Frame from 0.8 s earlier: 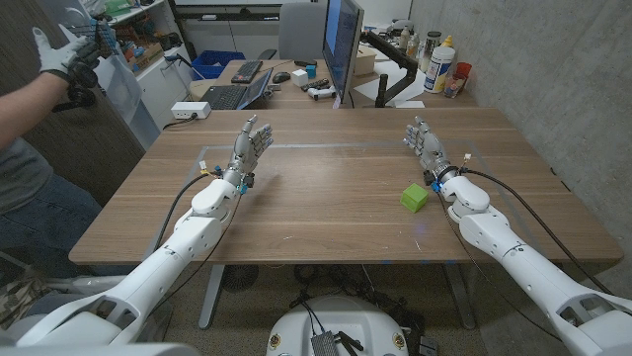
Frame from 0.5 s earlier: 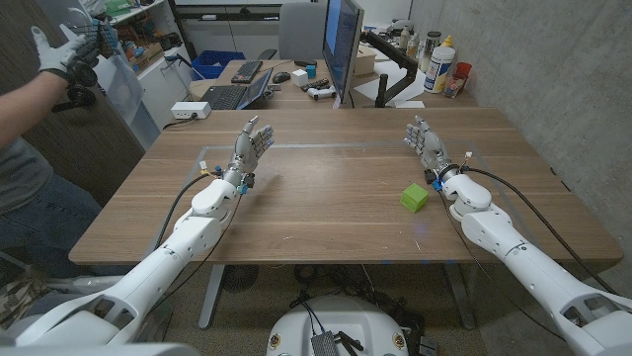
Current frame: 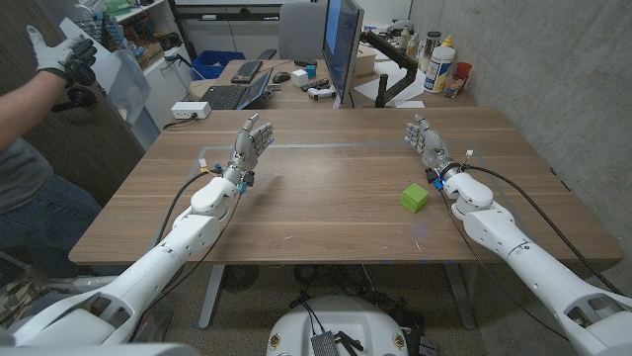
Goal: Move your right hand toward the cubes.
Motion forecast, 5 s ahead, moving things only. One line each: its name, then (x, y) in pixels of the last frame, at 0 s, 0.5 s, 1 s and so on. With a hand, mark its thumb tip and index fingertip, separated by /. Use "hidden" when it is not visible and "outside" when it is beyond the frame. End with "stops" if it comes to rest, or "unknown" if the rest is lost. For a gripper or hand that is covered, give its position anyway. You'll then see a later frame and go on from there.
clear plastic bin of supplies: (109, 76) (113, 82) (118, 89) (126, 95) (139, 92) (159, 82) (178, 73) (191, 70) (194, 78) (195, 83) (196, 85)
left robot hand: (258, 115)/(271, 124) (259, 114)/(272, 123) (260, 114)/(273, 123) (260, 117)/(276, 127) (257, 118)/(274, 128) (255, 116)/(273, 126) (256, 113)/(276, 124) (259, 111)/(279, 122) (261, 110)/(281, 121) (263, 109)/(283, 120) (266, 108)/(286, 119)
right robot hand: (417, 115)/(408, 124) (414, 113)/(406, 122) (411, 112)/(403, 121) (405, 116)/(401, 124) (404, 119)/(403, 127) (402, 124)/(407, 132) (397, 130)/(407, 138) (394, 136)/(405, 144) (394, 143)/(406, 151) (396, 150)/(409, 156) (398, 156)/(412, 161)
gloved human hand: (29, 27)/(81, 36) (17, 25)/(71, 30) (6, 26)/(59, 25) (0, 33)/(46, 23) (0, 40)/(41, 22) (0, 50)/(35, 25) (11, 44)/(34, 30) (27, 30)/(40, 35) (29, 35)/(46, 38) (32, 40)/(51, 41) (33, 45)/(54, 45)
bare human hand: outside outside outside outside (122, 82)/(118, 92) (152, 72)/(148, 81) (185, 63)/(182, 71) (204, 61)/(202, 70) (210, 69)/(205, 78) (209, 74)/(206, 83) (171, 66)/(168, 76)

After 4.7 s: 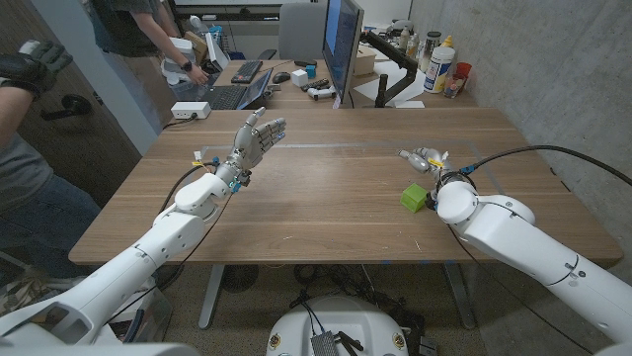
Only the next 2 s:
dark wooden door: (61, 129) (61, 129) (61, 129) (66, 122) (72, 111)
right robot hand: (398, 152)/(411, 158) (398, 158)/(413, 164) (398, 163)/(415, 169) (394, 165)/(413, 173) (390, 167)/(409, 176)
gloved human hand: (34, 42)/(52, 43) (33, 47)/(55, 47) (33, 52)/(58, 52) (33, 56)/(59, 56) (33, 60)/(57, 59)
bare human hand: (207, 75)/(204, 84) (146, 59)/(144, 70) (86, 43)/(83, 56) (68, 44)/(69, 58) (91, 64)/(93, 78)

